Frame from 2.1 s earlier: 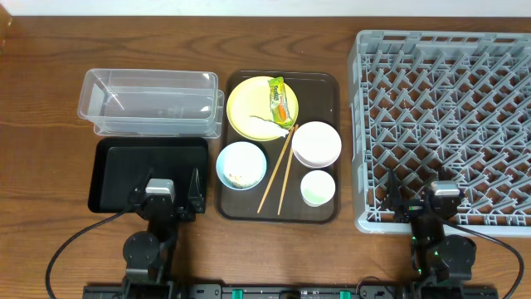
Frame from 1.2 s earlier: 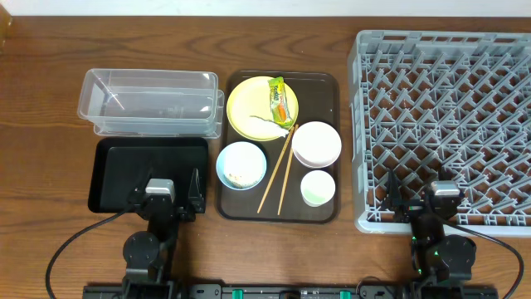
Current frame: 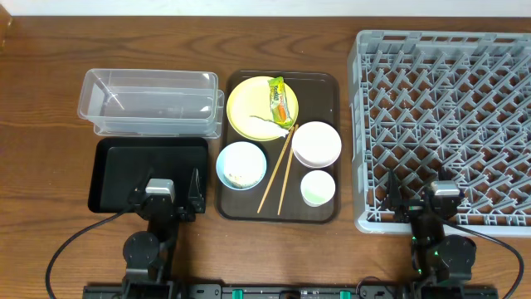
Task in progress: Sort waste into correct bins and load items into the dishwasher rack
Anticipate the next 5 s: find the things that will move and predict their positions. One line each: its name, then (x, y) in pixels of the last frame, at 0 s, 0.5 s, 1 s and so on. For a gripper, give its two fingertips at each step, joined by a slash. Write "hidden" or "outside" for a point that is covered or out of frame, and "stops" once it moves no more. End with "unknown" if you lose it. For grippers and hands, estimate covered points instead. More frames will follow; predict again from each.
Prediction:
green and yellow snack wrapper: (280, 101) (280, 101) (280, 101) (280, 101) (280, 101) (280, 101) hidden hidden hidden (276, 82) (251, 63)
robot's left gripper: (155, 169)/(197, 172) (160, 172)/(200, 173) (162, 162)/(202, 164) (175, 147)/(214, 149) (211, 94)/(249, 100) (254, 86)/(287, 96) (265, 94)/(297, 104) (268, 103)/(291, 109) (270, 107)/(290, 113) (278, 103)/(280, 104) (258, 75)/(260, 75)
robot's right gripper: (392, 171)/(437, 170) (393, 171)/(438, 171) (394, 156)/(440, 156) (385, 153)/(429, 152) stops

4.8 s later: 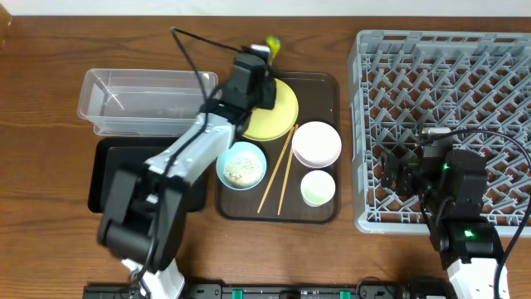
green and yellow snack wrapper: (268, 65) (225, 59) (183, 54) (171, 66) (180, 89) (185, 103) stops
robot's left gripper: (265, 78)/(267, 78) (254, 78)/(255, 78) (188, 55)/(189, 54) (176, 83)/(187, 80) (177, 96)/(188, 90) (178, 94)/(203, 85) (239, 132)/(271, 134) (254, 159)/(275, 161) (264, 163)/(277, 165) (271, 167)/(273, 167) (267, 164)/(268, 165)

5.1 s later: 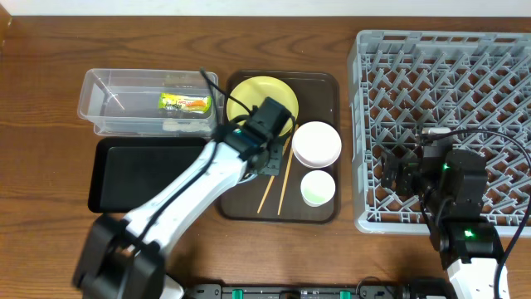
light blue bowl: (239, 159) (207, 159) (184, 156) (179, 148) (176, 147) (173, 143) (170, 136) (172, 143) (186, 148) (215, 151) (235, 156)
white rice: hidden hidden (178, 166) (170, 174) stops
robot's left gripper: (266, 161)/(267, 161) (220, 147)/(221, 147) (193, 144)/(193, 144) (176, 132)/(176, 131) (169, 131)/(169, 130) (168, 129)/(168, 128) (164, 123)/(164, 123) (166, 129)/(166, 128) (167, 128)/(167, 128) (239, 141)/(239, 141) (268, 156)/(269, 156)

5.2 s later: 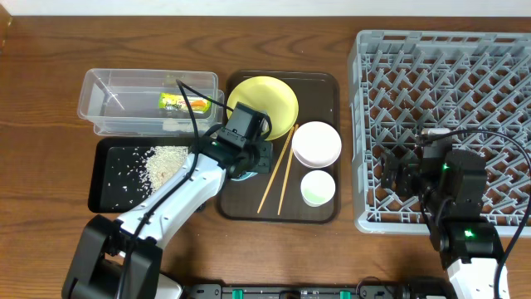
light blue bowl: (243, 158) (257, 161) (251, 161) stops
white cup: (318, 189) (318, 189) (317, 189) (310, 187) (295, 154) (291, 118) (313, 135) (324, 145) (325, 145) (326, 143) (327, 140)
robot's left gripper: (266, 156)/(268, 156) (265, 157)/(278, 159) (294, 167)/(309, 175) (301, 186)/(303, 186) (285, 145)/(285, 146) (286, 121)/(287, 120) (309, 143)/(310, 142) (319, 150)/(319, 150) (319, 150)/(319, 150) (319, 151)/(320, 150) (321, 147)/(322, 146)
robot's right gripper: (383, 154)/(425, 153) (383, 154)/(425, 153) (383, 154)/(425, 153) (383, 154)/(425, 153) (379, 153)/(421, 150) (337, 165)/(360, 142) (332, 164)/(346, 136) (323, 168)/(333, 139) (324, 163)/(334, 135) stops

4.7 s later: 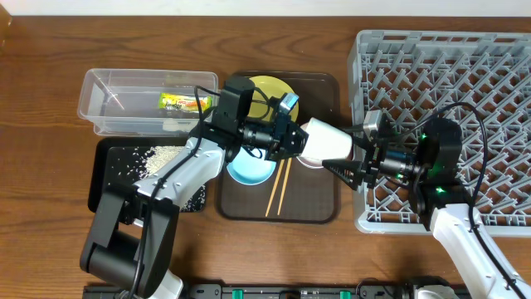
white cup: (327, 141) (328, 140) (328, 140) (327, 141) (336, 136) (357, 127) (423, 138) (439, 146) (432, 152) (429, 155) (429, 156)
robot's left gripper: (320, 148)/(321, 148) (321, 147)/(322, 146) (321, 147)/(322, 147) (321, 146)/(322, 144) (284, 137)/(292, 135) (228, 136)/(240, 135) (214, 136)/(230, 134) stops
robot's right gripper: (324, 162)/(334, 133) (324, 158)/(335, 127) (321, 158)/(330, 131) (321, 157)/(329, 134) (327, 150)/(341, 134) (346, 141)/(365, 131) (418, 144)/(444, 148) (436, 150)/(461, 158) (423, 146)/(450, 155) (416, 146)/(445, 156) (437, 136)/(441, 137)

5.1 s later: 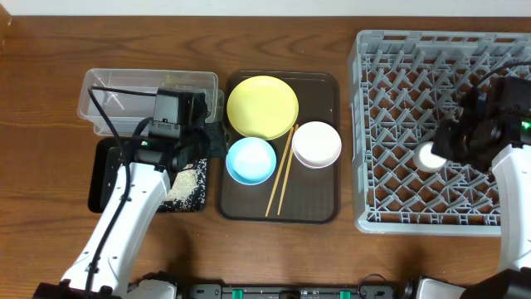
pale pink bowl: (316, 145) (316, 145) (316, 145) (316, 145) (316, 145) (316, 145) (316, 145) (313, 148) (316, 135) (362, 70) (401, 42)
robot's left gripper: (213, 137)/(231, 135) (213, 137)/(231, 135) (213, 137)/(231, 135) (213, 137)/(231, 135) (204, 144)/(223, 141) (187, 150)/(211, 144) stops
robot's right gripper: (437, 144)/(438, 145) (444, 148)/(446, 149) (442, 152)/(443, 152) (453, 141)/(454, 141) (393, 109)/(406, 111) (318, 117)/(336, 104) (309, 132)/(327, 118) (318, 142)/(327, 135) (328, 130)/(328, 130) (390, 48)/(390, 48) (436, 32)/(436, 32)

